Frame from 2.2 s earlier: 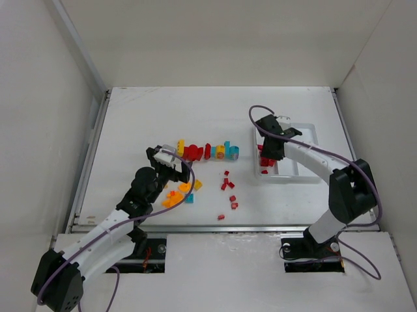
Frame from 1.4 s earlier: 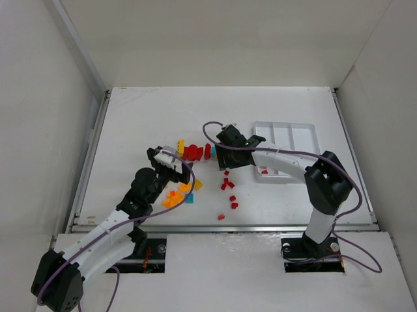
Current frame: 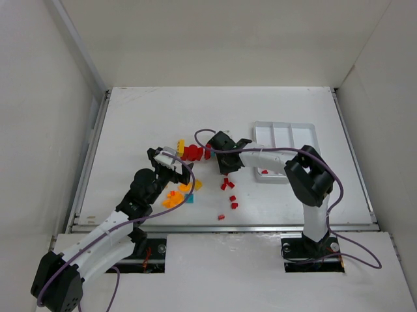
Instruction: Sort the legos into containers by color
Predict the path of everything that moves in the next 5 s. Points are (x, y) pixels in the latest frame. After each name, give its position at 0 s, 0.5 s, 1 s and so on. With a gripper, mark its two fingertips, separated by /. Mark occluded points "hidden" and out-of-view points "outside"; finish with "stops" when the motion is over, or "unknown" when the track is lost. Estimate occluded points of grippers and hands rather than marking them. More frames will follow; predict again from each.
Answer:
small red lego: (227, 173) hidden hidden (270, 130) (270, 130) (270, 130) hidden hidden hidden (270, 130) (270, 130)
small red lego: (226, 181) (226, 181) (226, 181) (226, 181) (226, 181) (226, 181) hidden (266, 144) (267, 142) stops
robot's right gripper: (224, 171)/(228, 171) (248, 141)/(252, 141) (262, 137)/(274, 139) (223, 158)/(237, 152) (223, 177)/(231, 174) (225, 179)/(228, 179) (245, 150)/(248, 150) (262, 142)/(272, 144) (230, 156)/(245, 150) (219, 190)/(228, 182) (220, 188)/(224, 185)

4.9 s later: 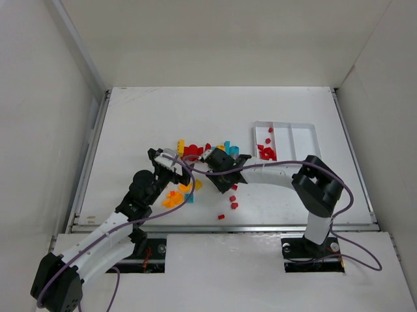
small red lego: (234, 187) (234, 187) (234, 187) (234, 187) (234, 187) (235, 187) (236, 188) hidden (272, 148) stops
robot's right gripper: (220, 189)/(223, 186) (253, 145)/(258, 145) (264, 143)/(279, 145) (229, 168)/(241, 161) (228, 188)/(236, 182) (229, 186)/(235, 182) (234, 186)/(234, 185) (251, 154)/(253, 154) (262, 136)/(279, 138) (228, 176)/(243, 169) (229, 200)/(238, 195)

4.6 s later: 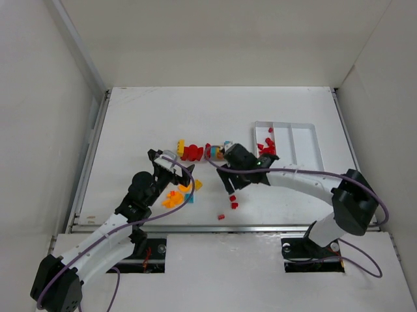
small red lego: (233, 198) hidden hidden hidden (266, 145) (266, 145) (266, 145) (266, 145) hidden hidden hidden
robot's right gripper: (228, 188)/(241, 180) (229, 199)/(237, 195) (232, 188)/(236, 187) (270, 141)/(275, 142) (260, 134)/(278, 134) (232, 204)/(245, 195) (228, 207)/(236, 202) (225, 200)/(229, 198) (254, 160)/(259, 161) (264, 150)/(269, 151) (274, 158)/(279, 160)

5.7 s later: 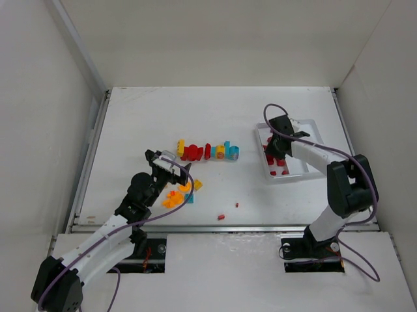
robot's left gripper: (167, 151)/(190, 162) (167, 151)/(190, 162) (166, 151)/(189, 162) (167, 151)/(189, 162) (167, 151)/(190, 162) (167, 151)/(190, 162) (167, 151)/(190, 162) (168, 151)/(190, 163) (168, 151)/(191, 163) (195, 160)/(203, 186) (221, 195)/(204, 208)
robot's right gripper: (267, 153)/(271, 155) (260, 146)/(268, 151) (256, 145)/(268, 147) (261, 163)/(265, 162) (257, 157)/(257, 157) (249, 156)/(262, 156) (239, 189)/(248, 187) (233, 207)/(241, 206) (236, 206)/(239, 205) (240, 194)/(240, 194) (264, 148)/(264, 148)

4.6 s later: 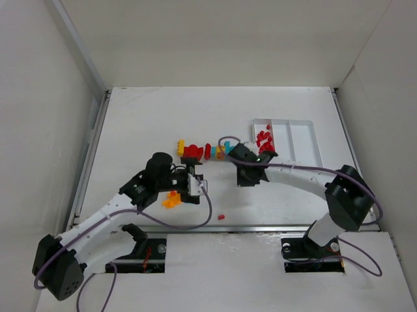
small red lego: (221, 216) (221, 216) (221, 216) (221, 216) hidden hidden hidden hidden (267, 164) stops
robot's left gripper: (202, 165)/(203, 191) (225, 198)/(208, 209) (227, 209)/(208, 216) (228, 215)/(208, 221) (229, 219)/(215, 223) (227, 219)/(222, 220) (235, 211)/(230, 214) (276, 164)/(274, 169) (280, 153)/(274, 169) (265, 137)/(260, 162) (191, 123)/(203, 145)
robot's right gripper: (243, 184)/(244, 184) (263, 148)/(263, 148) (254, 139)/(271, 141) (261, 145)/(263, 145) (255, 145)/(270, 146) (259, 141)/(275, 142) (262, 134)/(278, 135) (275, 119)/(291, 122) (275, 124)/(292, 126) (266, 117)/(285, 117) (232, 144)/(250, 135)

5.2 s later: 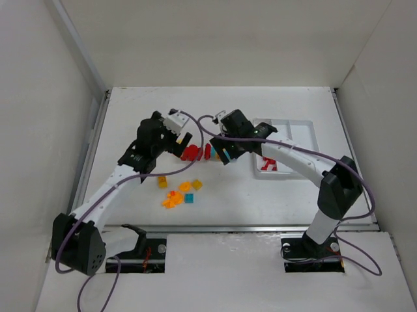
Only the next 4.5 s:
yellow square lego: (197, 185) (197, 185) hidden hidden hidden hidden (272, 150) (281, 150) (282, 152) (284, 153)
robot's left gripper: (164, 127)/(185, 141) (119, 151)/(145, 151) (118, 162)/(144, 163) (120, 162)/(145, 163) (131, 158)/(150, 163) (169, 170)/(169, 188) (177, 181)/(168, 195) (180, 187)/(171, 197) (178, 189)/(172, 196) (176, 190)/(173, 193)
robot's right gripper: (222, 159)/(237, 148) (200, 179)/(213, 168) (193, 181)/(203, 173) (193, 188)/(200, 181) (199, 180)/(205, 176) (253, 134)/(260, 134) (268, 148)/(275, 149) (281, 148)/(288, 149) (280, 150)/(292, 152) (279, 150)/(291, 152)

